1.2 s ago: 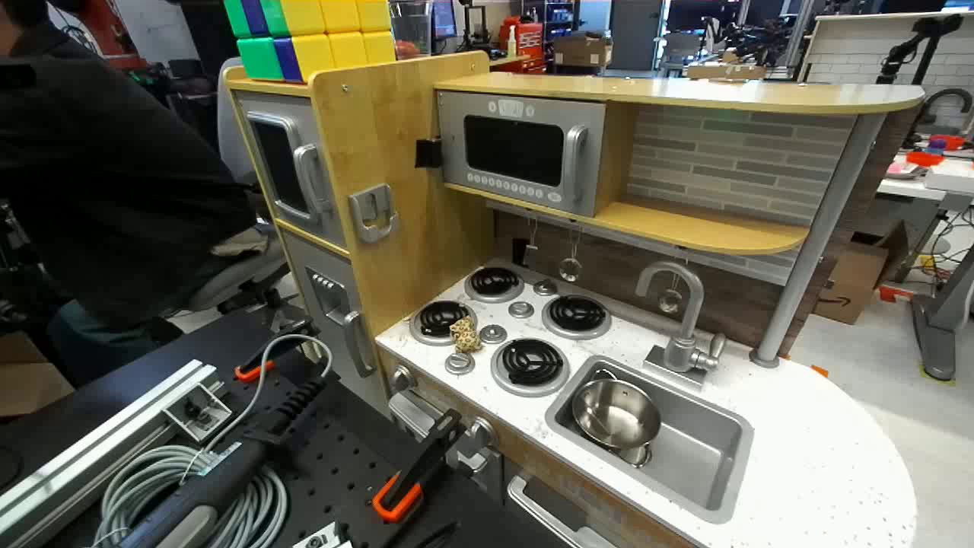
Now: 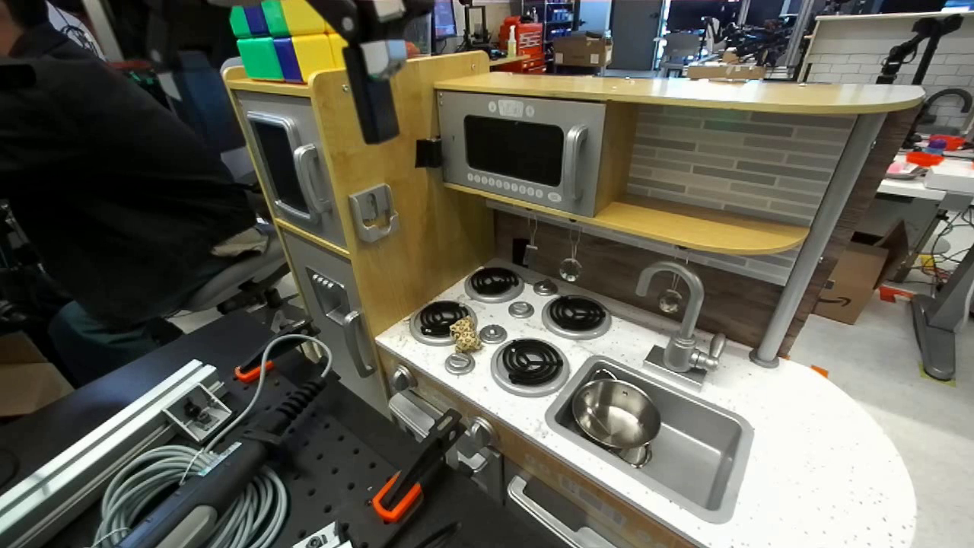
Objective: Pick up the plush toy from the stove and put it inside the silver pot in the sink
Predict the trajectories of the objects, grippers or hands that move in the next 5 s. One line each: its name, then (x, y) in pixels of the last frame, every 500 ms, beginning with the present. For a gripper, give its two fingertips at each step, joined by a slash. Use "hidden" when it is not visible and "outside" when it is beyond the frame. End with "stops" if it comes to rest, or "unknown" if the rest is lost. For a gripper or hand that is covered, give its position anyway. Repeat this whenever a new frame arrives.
gripper: (384, 141)/(237, 153) (411, 172)/(316, 174) (429, 207)/(380, 202) (452, 210)/(405, 206) (443, 240)/(407, 232) (472, 300)/(432, 301) (499, 316)/(448, 318) (498, 315)/(447, 316) (488, 311)/(438, 319) (487, 300)/(439, 314) (490, 313)/(447, 331)

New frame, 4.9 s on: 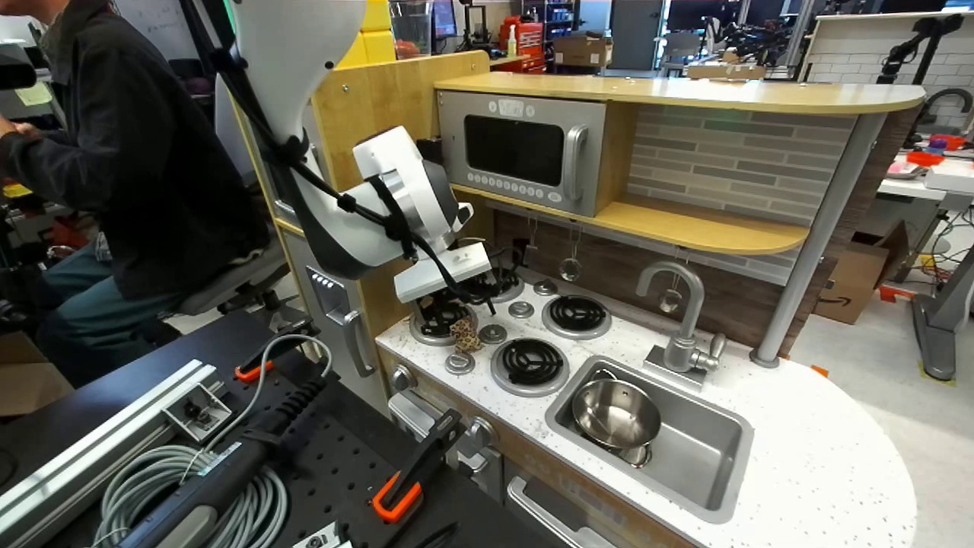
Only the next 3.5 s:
spotted plush toy: (466, 335) (478, 331) (490, 327) (567, 352) (614, 373) (614, 389) (615, 405) (615, 414)
gripper: (491, 311)/(447, 329) (491, 332)/(459, 345) (498, 333)/(488, 337) (581, 318)/(574, 321) (629, 393)/(621, 395) (639, 387)/(606, 397) (646, 342)/(590, 361) (652, 295)/(583, 311)

